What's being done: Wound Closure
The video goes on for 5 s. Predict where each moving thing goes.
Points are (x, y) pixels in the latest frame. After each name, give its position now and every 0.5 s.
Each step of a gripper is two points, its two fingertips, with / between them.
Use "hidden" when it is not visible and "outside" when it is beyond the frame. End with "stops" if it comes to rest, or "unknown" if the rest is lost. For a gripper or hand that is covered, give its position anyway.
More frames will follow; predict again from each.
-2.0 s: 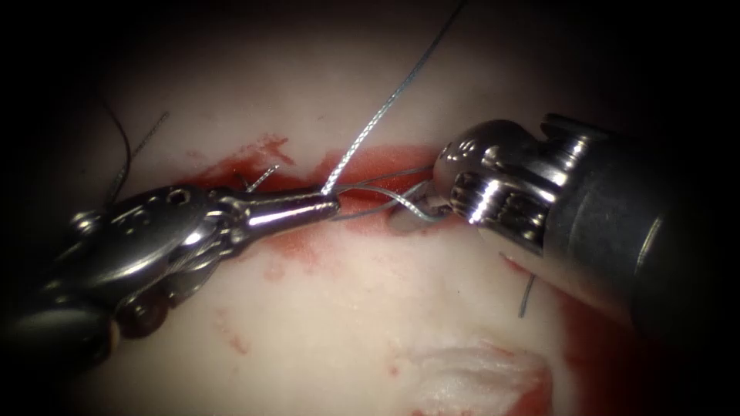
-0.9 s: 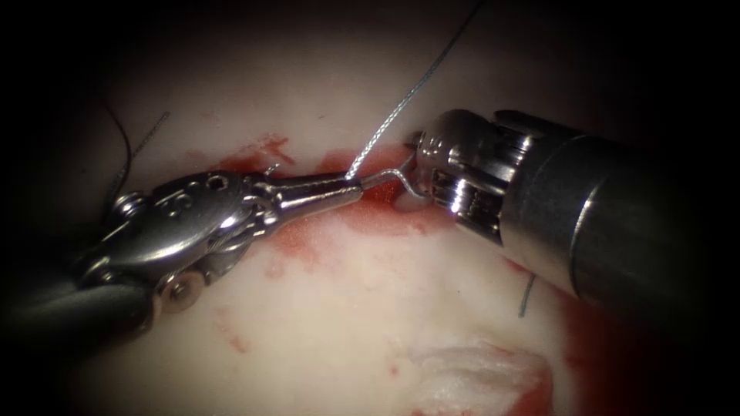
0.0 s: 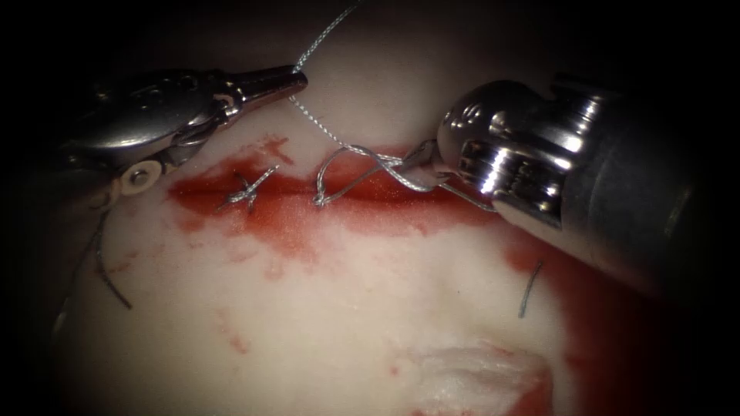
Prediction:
braided suture thread: (351, 153) (333, 166) (320, 186) (316, 219) (320, 223) (323, 224) (324, 233) (322, 228) (314, 205) (313, 204) (322, 214)
left gripper: (303, 73)/(305, 83) (314, 73)/(318, 84) (319, 62)/(324, 73) (314, 34)/(322, 43) outside outside outside outside outside outside outside
right gripper: (395, 179)/(397, 171) (390, 237)/(389, 225) (381, 307)/(377, 295) (365, 396)/(361, 388) (354, 414)/(349, 410) (347, 414)/(341, 412) (354, 414)/(349, 414) (357, 414)/(351, 413) (368, 381)/(374, 347) (382, 310)/(403, 243) (351, 260)/(365, 221)

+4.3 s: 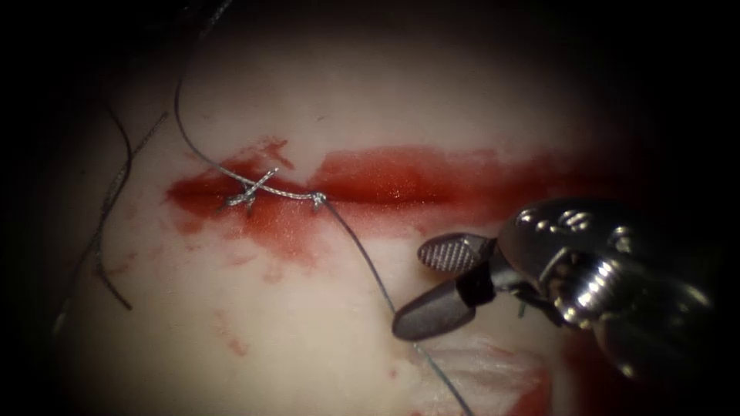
braided suture thread: (310, 200) (318, 210) (327, 221) (335, 231) (343, 213) (343, 198) (327, 190) (315, 183) (303, 176) (289, 164) (275, 153)
left gripper: outside outside outside outside outside (308, 303)/(305, 325) (282, 256)/(280, 280) (264, 229)/(263, 251) (246, 206)/(247, 224) (257, 125)/(260, 140) (268, 44)/(273, 56)
right gripper: (394, 329)/(419, 252) (363, 280)/(380, 230) (332, 231)/(341, 208) (301, 181)/(303, 186) (275, 204)/(277, 211) (252, 231)/(254, 239) (237, 248)/(239, 256) (226, 253)/(228, 261) (216, 255)/(219, 265) (258, 193)/(259, 201) (299, 131)/(300, 138)

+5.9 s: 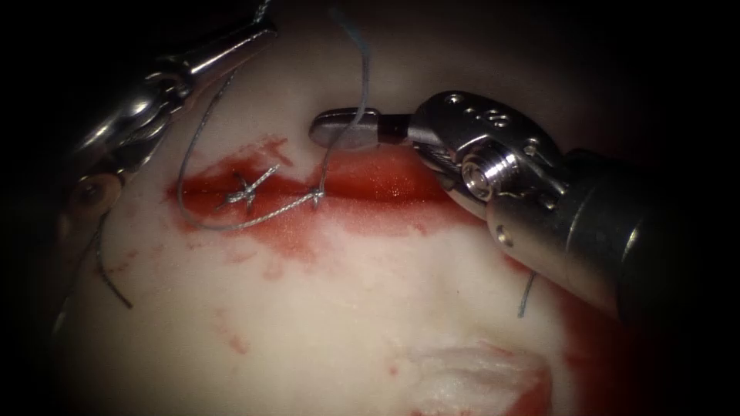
braided suture thread: (266, 141) (252, 150) (257, 150) stops
left gripper: (269, 21)/(276, 32) (197, 59)/(203, 76) (211, 78)/(217, 95) (214, 79)/(220, 96) (215, 80)/(221, 97) (215, 80)/(221, 98) (215, 80)/(220, 97) (214, 80)/(220, 97) (214, 80)/(220, 97) (214, 80)/(220, 97) (216, 88)/(221, 106)
right gripper: (310, 126)/(311, 134) (333, 111)/(334, 119) (336, 110)/(337, 118) (336, 109)/(338, 117) (336, 109)/(338, 118) (336, 109)/(337, 117) (335, 109)/(336, 117) (335, 110)/(336, 118) (334, 112)/(335, 120) (332, 115)/(333, 123) (345, 145)/(346, 153)

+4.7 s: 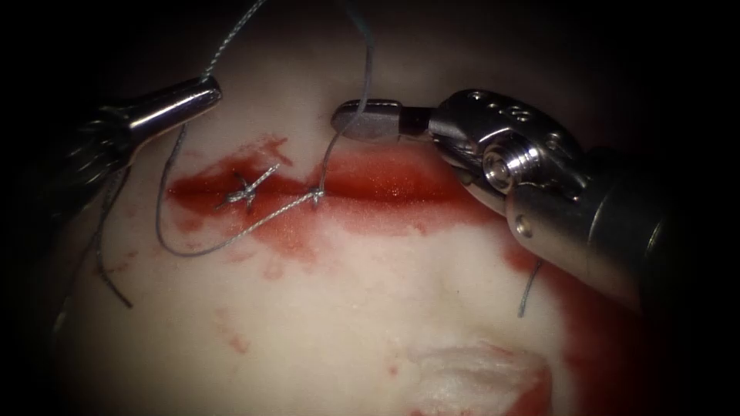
braided suture thread: (257, 150) (262, 153) (298, 158) (316, 161) (295, 158) (280, 170) (280, 173) (295, 162) (286, 151) (279, 143) (279, 142)
left gripper: (214, 80)/(220, 97) (217, 94)/(222, 112) (274, 150)/(276, 170) (305, 175)/(306, 196) (279, 126)/(283, 144) (254, 116)/(257, 134) (240, 124)/(244, 143) (249, 144)/(253, 162) (231, 141)/(237, 154) (213, 140)/(221, 150) (206, 156)/(215, 165)
right gripper: (331, 116)/(332, 124) (355, 164)/(356, 172) (307, 190)/(308, 199) (247, 223)/(249, 232) (178, 239)/(179, 248) (155, 269)/(157, 277) (160, 264)/(161, 272) (171, 220)/(173, 228) (177, 170)/(181, 167) (188, 128)/(194, 117) (220, 115)/(227, 107)

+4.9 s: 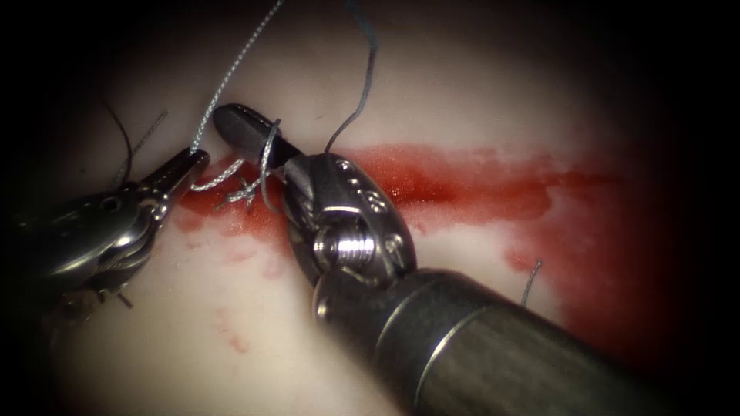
braided suture thread: (275, 141) (295, 148) (304, 152) (314, 157) (319, 161) (317, 163) (311, 163) (303, 162) (301, 159) (301, 156) (306, 151)
left gripper: (198, 150)/(207, 158) (237, 179)/(246, 190) (254, 200)/(263, 211) (271, 221)/(280, 233) (278, 231)/(287, 244) (270, 223)/(279, 238) (264, 218)/(273, 233) (258, 213)/(267, 228) (256, 208)/(265, 223) (258, 209)/(267, 223) (264, 210)/(273, 223)
right gripper: (214, 116)/(221, 107) (243, 114)/(250, 106) (250, 126)/(258, 119) (257, 138)/(267, 132) (265, 151)/(276, 145) (275, 166)/(286, 159) (275, 171)/(298, 164) (273, 174)/(311, 168) (272, 168)/(324, 156) (273, 158)/(331, 147) (275, 145)/(334, 136)

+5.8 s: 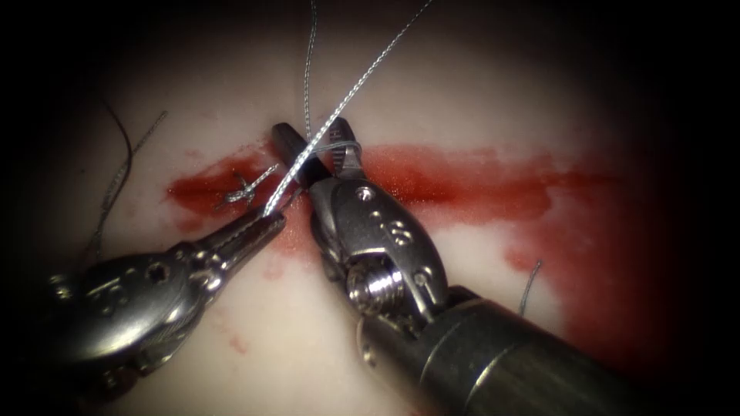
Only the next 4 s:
braided suture thread: (316, 143) (318, 140) (321, 136) (324, 133) (329, 152) (333, 171) (336, 189) (338, 204) (339, 214)
left gripper: (274, 210)/(283, 223) (272, 171)/(282, 182) (271, 131)/(280, 141) (269, 91)/(279, 99) outside outside outside outside (316, 2)/(325, 2)
right gripper: (277, 125)/(340, 118) (293, 146)/(338, 137) (309, 166)/(335, 156) (325, 187)/(333, 174) (339, 224)/(341, 210) (353, 260)/(348, 245) (353, 287)/(346, 272) (345, 307)/(337, 295) (340, 319)/(332, 309)

